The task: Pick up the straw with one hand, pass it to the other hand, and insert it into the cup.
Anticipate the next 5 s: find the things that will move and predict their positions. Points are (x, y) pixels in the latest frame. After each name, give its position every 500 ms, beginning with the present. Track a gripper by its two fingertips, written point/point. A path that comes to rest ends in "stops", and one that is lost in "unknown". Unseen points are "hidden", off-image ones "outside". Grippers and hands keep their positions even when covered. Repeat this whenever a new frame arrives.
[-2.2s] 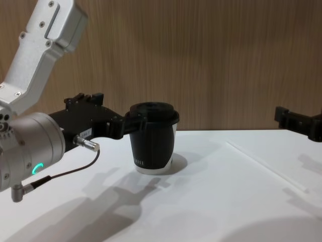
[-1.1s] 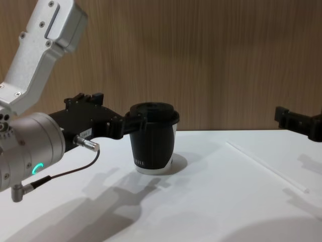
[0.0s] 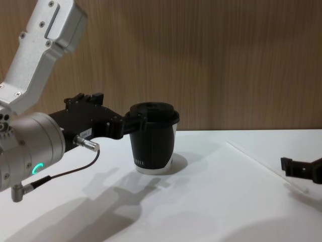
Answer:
white straw: (267, 166) (267, 166) (267, 166) (267, 166) (267, 166) (267, 166) (267, 166) (265, 166) (264, 166) (261, 153) (257, 130)
right gripper: (284, 164)/(321, 154) (281, 175)/(321, 159) (282, 174)/(320, 158) (278, 167)/(316, 152) (274, 169)/(311, 155) (270, 172)/(307, 159) (269, 173)/(302, 163) (274, 175)/(296, 167) (279, 176)/(290, 172) (281, 164)/(287, 162) (280, 143)/(285, 142)

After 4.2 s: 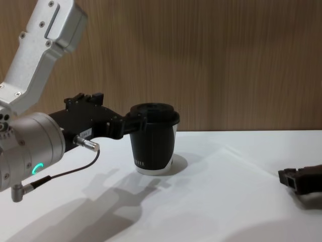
white straw: (263, 166) (260, 143) (256, 120) (242, 74) (227, 28) (210, 17) (201, 18) (198, 18) (196, 19) stops
left gripper: (144, 123)/(100, 98) (144, 123)/(100, 98) (144, 123)/(100, 98) (144, 123)/(100, 98) (144, 123)/(100, 98) (144, 123)/(100, 98) (147, 108)/(102, 89) (158, 76)/(114, 67) (171, 41)/(128, 41) (175, 21)/(143, 29) (173, 11)/(159, 26)
right gripper: (281, 176)/(288, 174) (280, 156)/(286, 154) (279, 135)/(284, 135) (260, 87)/(264, 86) (240, 38)/(244, 37) (219, 27)/(224, 25) (211, 29)/(215, 27) (208, 30)/(212, 28) stops

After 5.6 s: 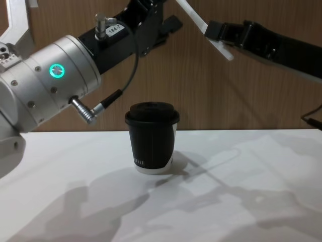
white straw: (195, 19) (195, 19) (195, 19) (195, 18) (193, 17) (183, 19) (166, 21) (160, 24) (159, 28) (159, 33) (155, 36)
left gripper: (171, 0)/(178, 22) (178, 0)/(184, 15) (185, 0)/(191, 5) (187, 0)/(189, 0) (183, 0)/(185, 0) (178, 0)/(180, 0) (168, 0)/(167, 0) (164, 4)/(161, 5) (166, 10)/(160, 12) (168, 17)/(162, 18) (164, 21)/(158, 21)
right gripper: (207, 31)/(211, 29) (207, 31)/(211, 29) (207, 31)/(211, 29) (207, 30)/(211, 28) (203, 28)/(212, 31) (194, 22)/(215, 36) (191, 20)/(220, 38) stops

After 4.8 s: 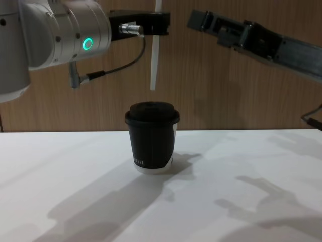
white straw: (156, 35) (152, 37) (154, 41) (153, 48) (153, 50) (155, 51) (156, 52) (158, 54) (158, 61) (157, 82) (155, 95)
left gripper: (166, 20)/(159, 20) (161, 24)/(155, 24) (163, 30)/(157, 29) (162, 37)/(157, 35) (162, 40)/(157, 39) (164, 43)/(158, 41) (166, 45)/(160, 43) (166, 52)/(161, 50) (167, 61)/(160, 59) (173, 65)/(152, 61) (175, 72)/(137, 67)

